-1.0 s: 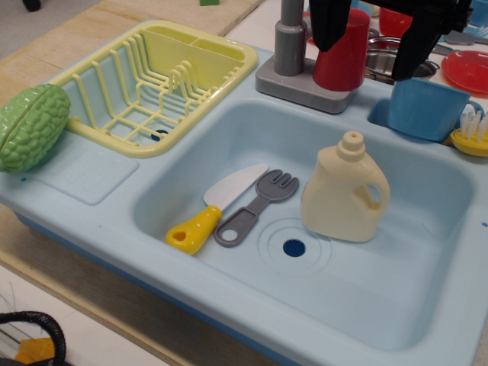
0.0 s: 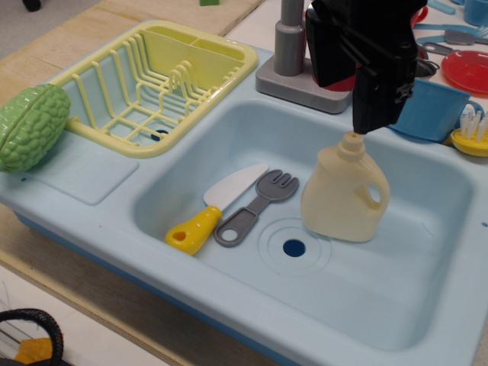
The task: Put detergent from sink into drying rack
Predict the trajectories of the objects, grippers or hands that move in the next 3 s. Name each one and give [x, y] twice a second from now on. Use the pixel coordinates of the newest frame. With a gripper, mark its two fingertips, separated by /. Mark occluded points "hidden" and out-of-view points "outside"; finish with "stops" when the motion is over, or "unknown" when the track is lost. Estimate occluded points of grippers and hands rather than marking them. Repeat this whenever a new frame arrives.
cream detergent bottle: [345, 191] [345, 190] [346, 187] [346, 178] [325, 144] [233, 79] [162, 34]
black robot gripper: [323, 86]/[361, 133] [325, 120]/[350, 167] [324, 158]/[345, 199] [323, 165]/[342, 194] [301, 122]/[328, 153] [207, 56]/[234, 84] [133, 13]/[159, 40]

